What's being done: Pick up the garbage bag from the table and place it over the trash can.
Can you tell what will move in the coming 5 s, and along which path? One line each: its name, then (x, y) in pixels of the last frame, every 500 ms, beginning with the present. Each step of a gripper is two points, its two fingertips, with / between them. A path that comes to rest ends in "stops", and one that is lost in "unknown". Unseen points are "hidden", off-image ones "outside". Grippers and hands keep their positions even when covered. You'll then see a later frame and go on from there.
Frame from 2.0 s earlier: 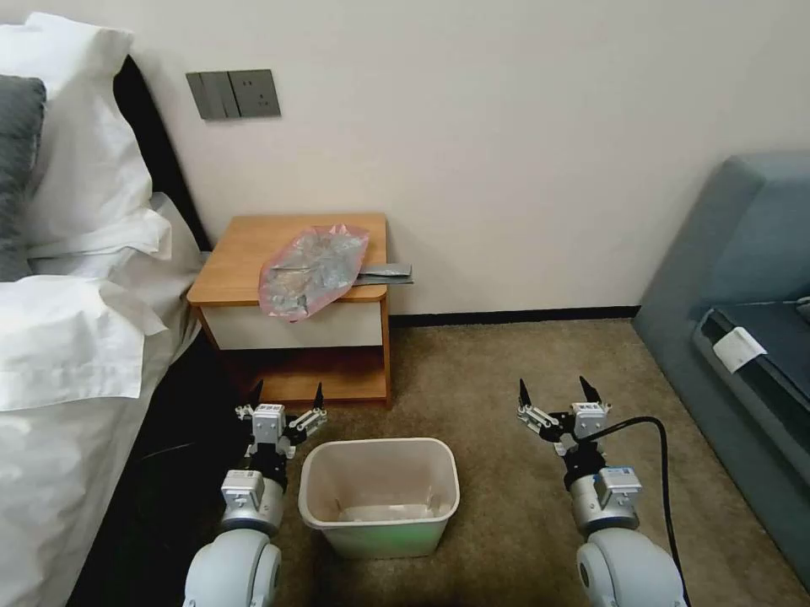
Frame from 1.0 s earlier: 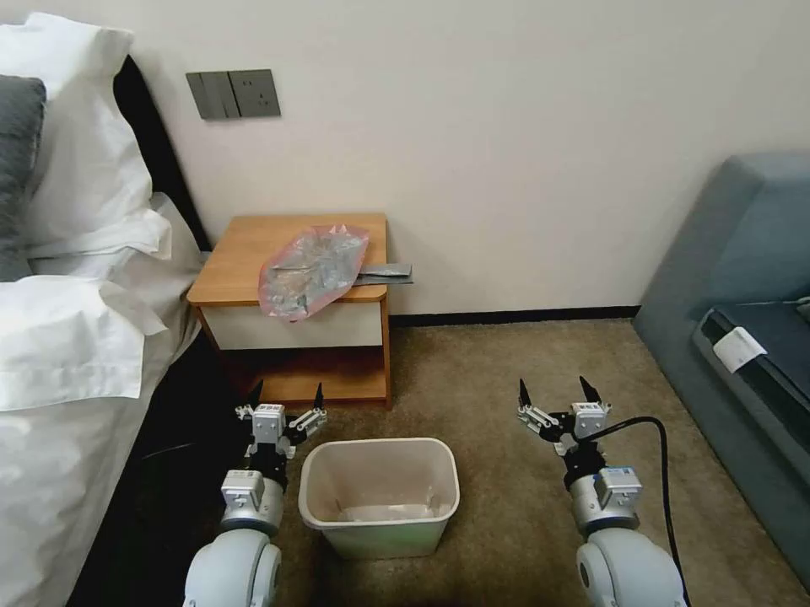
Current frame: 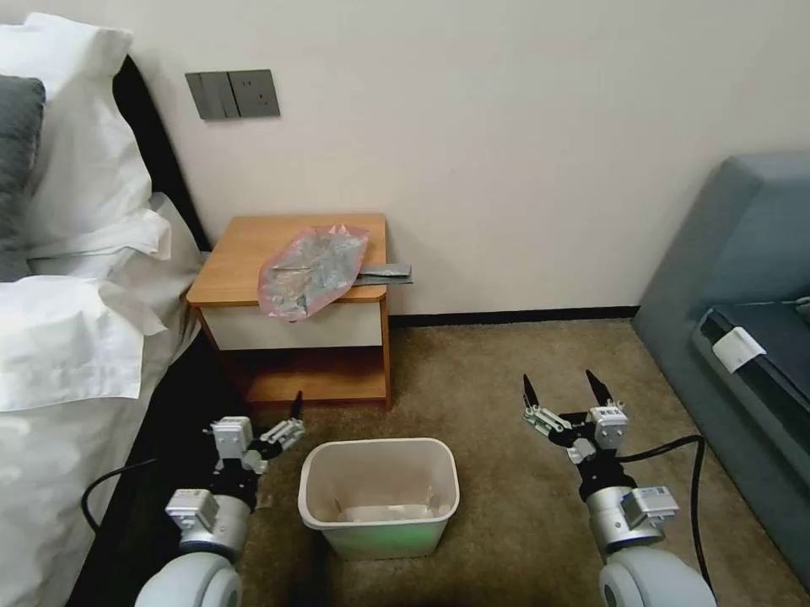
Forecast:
gray garbage bag with pink rim: (320, 271) (320, 271) (320, 271) (320, 271) (320, 271) (320, 271) (319, 276) (314, 295) (306, 338) (305, 422) (304, 470)
robot's left gripper: (244, 395)/(301, 393) (245, 392)/(304, 394) (233, 396)/(292, 396) (228, 399)/(287, 398) (231, 401)/(290, 399) (235, 405)/(293, 402) (227, 406)/(285, 402) (195, 386)/(257, 377) (186, 367)/(249, 356) (190, 368)/(252, 356) (196, 372)/(257, 361)
robot's right gripper: (588, 374)/(527, 378) (533, 309)/(479, 341) (443, 270)/(425, 316) (407, 248)/(403, 292) (399, 250)/(397, 278) (397, 268)/(397, 272) (396, 268)/(396, 268) (399, 291)/(399, 291) (389, 333)/(389, 333) (383, 406)/(383, 407) (396, 439)/(396, 439)

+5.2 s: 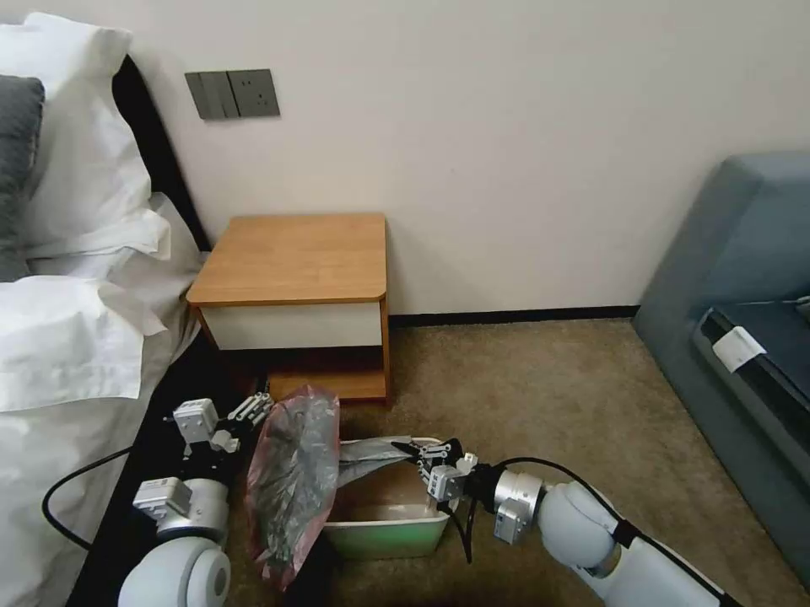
gray garbage bag with pink rim: (304, 481) (299, 486) (304, 487) (307, 485) (311, 482) (315, 481) (320, 481) (324, 481) (328, 480) (328, 485) (323, 488)
robot's left gripper: (202, 375)/(263, 365) (209, 376)/(268, 367) (212, 380)/(271, 371) (223, 387)/(282, 379) (276, 431)/(328, 423) (268, 452)/(317, 441) (262, 455)/(312, 444) (277, 468)/(328, 461) (284, 471)/(324, 466) (295, 476)/(327, 474) (308, 477)/(313, 476)
robot's right gripper: (396, 444)/(396, 445) (400, 446)/(396, 471) (442, 420)/(430, 479) (472, 369)/(445, 426) (475, 361)/(443, 414) (477, 365)/(446, 419) (478, 364)/(447, 417) (480, 362)/(448, 416) (481, 361)/(448, 414) stops

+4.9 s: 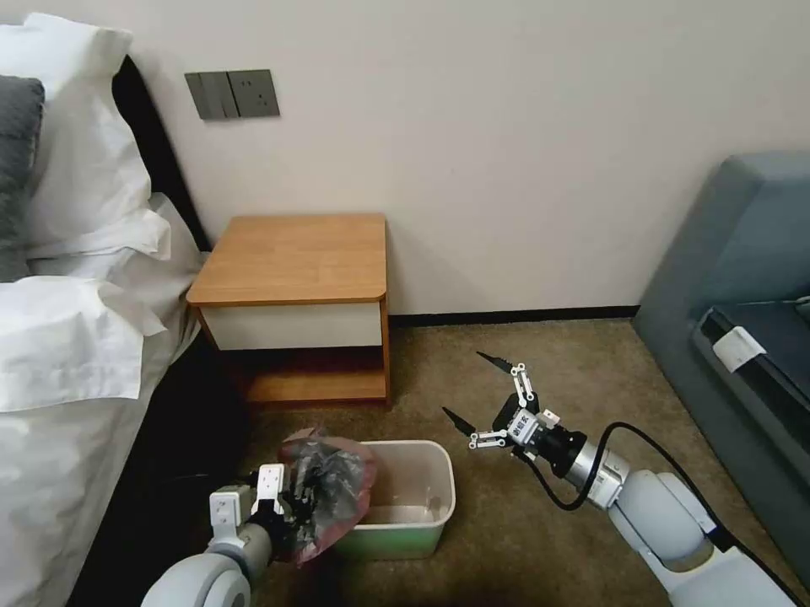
gray garbage bag with pink rim: (325, 493) (316, 467) (307, 442) (303, 431) (303, 430) (302, 430) (302, 430) (316, 421) (328, 416) stops
white plastic trash can: (376, 498) (369, 464) (361, 430) (358, 415) (357, 414) (356, 414) (356, 414) (358, 417) (361, 420) (356, 417) (352, 414)
robot's left gripper: (307, 477)/(317, 476) (304, 470)/(307, 469) (291, 412)/(295, 412) (282, 397)/(286, 396) (283, 398)/(287, 397) (283, 397)/(287, 397) (282, 397)/(286, 397) (284, 400)/(288, 399) (285, 400)/(289, 400) (284, 397)/(288, 396) (277, 396)/(281, 396)
robot's right gripper: (481, 355)/(447, 409) (479, 351)/(445, 405) (445, 338)/(397, 385) (376, 354)/(335, 411) (351, 358)/(319, 407) (337, 375)/(326, 393) (334, 382)/(334, 382) (355, 340)/(355, 340) (376, 325)/(375, 325) (395, 324)/(394, 325) (424, 321)/(408, 346)

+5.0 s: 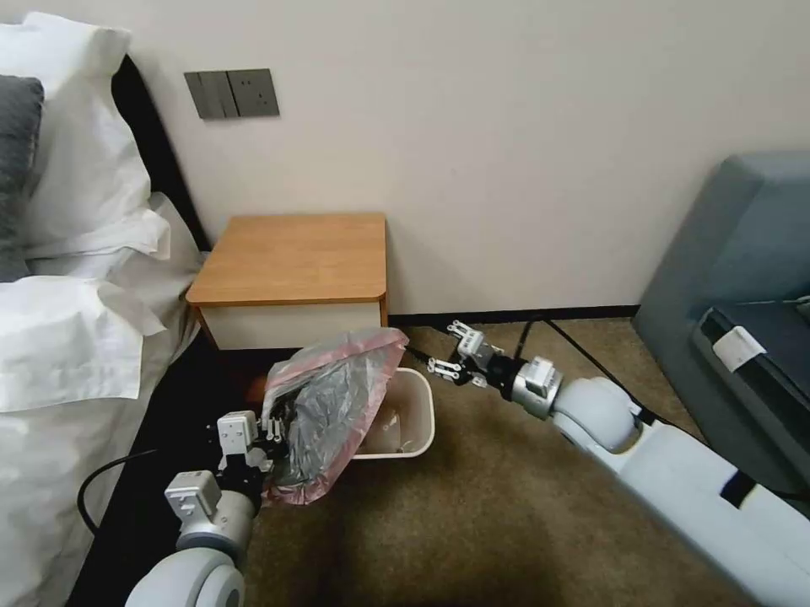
gray garbage bag with pink rim: (330, 412) (329, 418) (330, 421) (337, 427) (350, 427) (356, 425) (346, 422) (329, 412) (311, 402) stops
white plastic trash can: (352, 414) (351, 422) (351, 426) (354, 440) (370, 451) (379, 450) (369, 432) (354, 417) (339, 402) stops
robot's left gripper: (277, 396)/(281, 396) (278, 398)/(282, 398) (280, 400)/(284, 400) (285, 408)/(289, 409) (300, 396)/(305, 398) (327, 393)/(331, 395) (302, 389)/(306, 390) (278, 393)/(282, 393) (267, 383)/(271, 383) stops
robot's right gripper: (424, 321)/(408, 346) (406, 310)/(377, 367) (365, 318)/(345, 376) (361, 303)/(342, 360) (378, 299)/(359, 350) (394, 307)/(375, 355) (402, 300)/(379, 348) (425, 293)/(383, 322) (385, 378)/(338, 385) (368, 383)/(329, 388) (348, 384)/(336, 386)

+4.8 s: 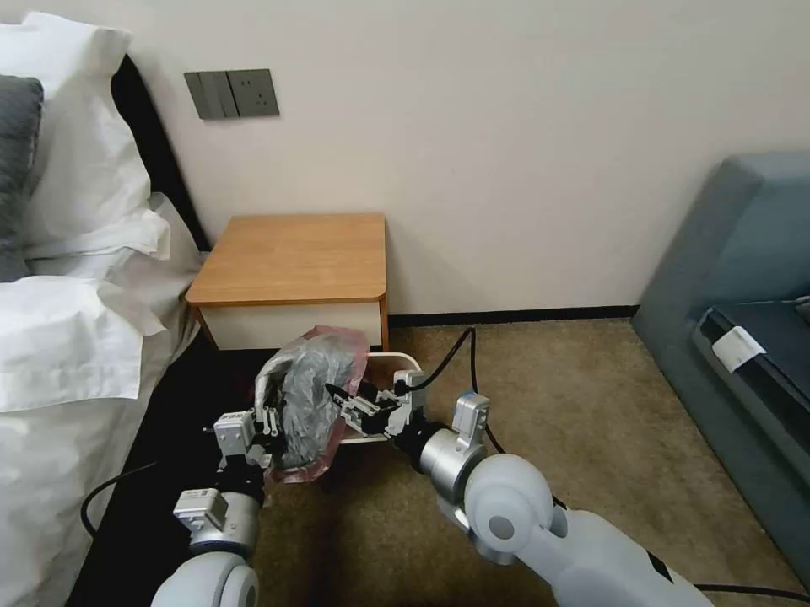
gray garbage bag with pink rim: (311, 400) (310, 400) (309, 395) (307, 391) (308, 389) (312, 392) (316, 395) (317, 395) (316, 392) (325, 381) (329, 374)
white plastic trash can: (340, 400) (340, 400) (334, 390) (334, 386) (336, 385) (340, 386) (345, 390) (346, 390) (343, 388) (337, 383) (333, 379)
robot's left gripper: (268, 381)/(272, 380) (268, 379)/(272, 379) (261, 372)/(265, 372) (259, 366)/(263, 366) (263, 369)/(268, 368) (265, 370)/(269, 370) (270, 375)/(274, 374) (271, 372)/(275, 371) (268, 371)/(273, 371) (260, 367)/(264, 366) (257, 365)/(261, 364)
robot's right gripper: (355, 383)/(330, 387) (342, 383)/(342, 383) (354, 391)/(354, 391) (359, 406)/(357, 406) (355, 396)/(326, 403) (379, 387)/(332, 398) (340, 385)/(301, 394) (328, 388)/(315, 391) (330, 395)/(330, 395) (376, 390)/(376, 390) (393, 386)/(392, 386)

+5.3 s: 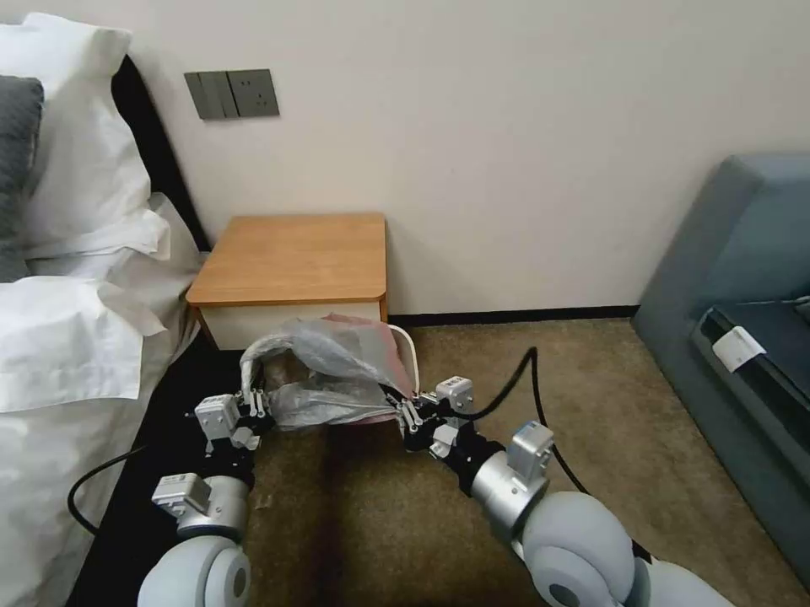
gray garbage bag with pink rim: (328, 373) (327, 372) (332, 376) (329, 375) (328, 374) (332, 372) (336, 369) (337, 367) (339, 364) (345, 367) (351, 371)
white plastic trash can: (330, 376) (330, 376) (335, 381) (335, 378) (336, 376) (338, 375) (339, 373) (339, 369) (338, 366) (343, 366) (348, 368)
robot's left gripper: (256, 363)/(260, 362) (257, 362)/(261, 361) (262, 368)/(266, 367) (262, 367)/(267, 366) (262, 364)/(266, 363) (261, 363)/(265, 363) (261, 363)/(265, 362) (258, 361)/(261, 360) (258, 364)/(262, 362) (264, 369)/(268, 368) (276, 375)/(279, 373)
robot's right gripper: (384, 380)/(382, 381) (398, 379)/(368, 395) (408, 360)/(363, 368) (392, 357)/(365, 362) (382, 358)/(381, 358) (403, 348)/(403, 348) (426, 341)/(426, 341) (432, 357)/(432, 357) (427, 370)/(426, 370) (435, 370)/(435, 370) (441, 366)/(441, 366)

